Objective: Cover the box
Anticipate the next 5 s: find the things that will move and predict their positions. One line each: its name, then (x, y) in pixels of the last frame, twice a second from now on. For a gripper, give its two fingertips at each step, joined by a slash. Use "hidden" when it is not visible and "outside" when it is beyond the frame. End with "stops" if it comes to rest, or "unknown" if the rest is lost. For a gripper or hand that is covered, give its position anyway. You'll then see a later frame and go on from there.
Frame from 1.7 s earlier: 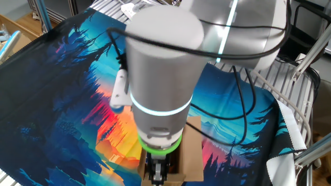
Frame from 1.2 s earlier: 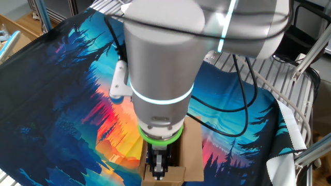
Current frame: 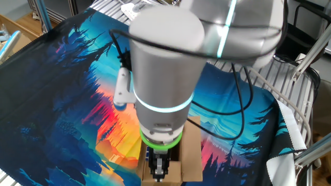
black two-finger gripper: (156, 180)/(162, 180) (156, 182)/(161, 182) (155, 185)/(161, 185) (155, 185)/(160, 185) (154, 185)/(159, 185) (153, 185)/(159, 185) (147, 184)/(153, 185) (139, 182)/(145, 183) (132, 180)/(138, 182) (119, 174)/(124, 176) (122, 168)/(127, 172)

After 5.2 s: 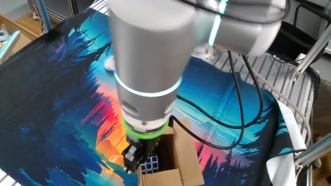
black two-finger gripper: (126, 170)/(131, 173) (129, 173)/(134, 175) (132, 173)/(137, 176) (136, 173)/(141, 176) (138, 168)/(143, 171) (140, 169)/(144, 171) (142, 169)/(146, 171) (143, 170)/(148, 172) (145, 173)/(150, 175) (148, 173)/(152, 175) (153, 169)/(157, 171)

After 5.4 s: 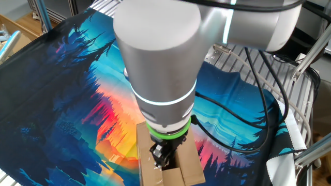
black two-finger gripper: (157, 165)/(161, 168) (160, 165)/(165, 167) (165, 166)/(171, 167) (171, 166)/(176, 167) (174, 168)/(179, 169) (170, 168)/(176, 169) (163, 165)/(167, 168) (158, 163)/(162, 167) (157, 164)/(161, 167) (164, 161)/(168, 165) (169, 159)/(172, 163)

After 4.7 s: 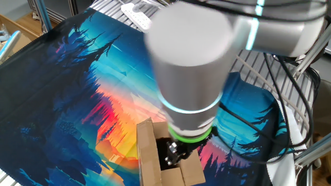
brown cardboard box: (167, 157) (167, 157) (167, 157) (167, 157) (157, 156) (158, 157) (159, 157) (159, 158) stops
black two-finger gripper: (167, 160)/(171, 164) (170, 159)/(173, 162) (172, 158)/(176, 161) (169, 168)/(173, 171) (160, 166)/(164, 169) (161, 164)/(165, 168) (162, 163)/(166, 166) (160, 162)/(164, 165) (156, 160)/(160, 164) (152, 161)/(157, 165) (147, 162)/(154, 166)

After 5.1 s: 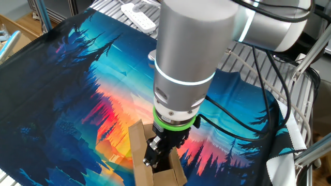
black two-finger gripper: (146, 163)/(153, 166) (147, 163)/(153, 167) (148, 163)/(154, 168) (148, 164)/(154, 168) (146, 165)/(153, 169) (146, 167)/(153, 171) (144, 170)/(151, 174) (145, 171)/(152, 174) (146, 172)/(152, 175) (147, 174)/(152, 177) (149, 174)/(154, 177)

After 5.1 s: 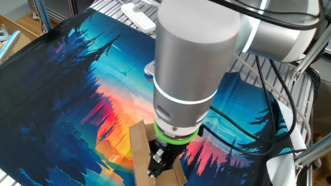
black two-finger gripper: (149, 174)/(154, 177) (149, 175)/(154, 178) (148, 166)/(155, 170) (148, 164)/(155, 168) (147, 162)/(155, 165) (148, 159)/(156, 162) (148, 158)/(155, 161) (146, 155)/(154, 159) (147, 150)/(155, 154) (147, 151)/(154, 156) (145, 153)/(153, 158)

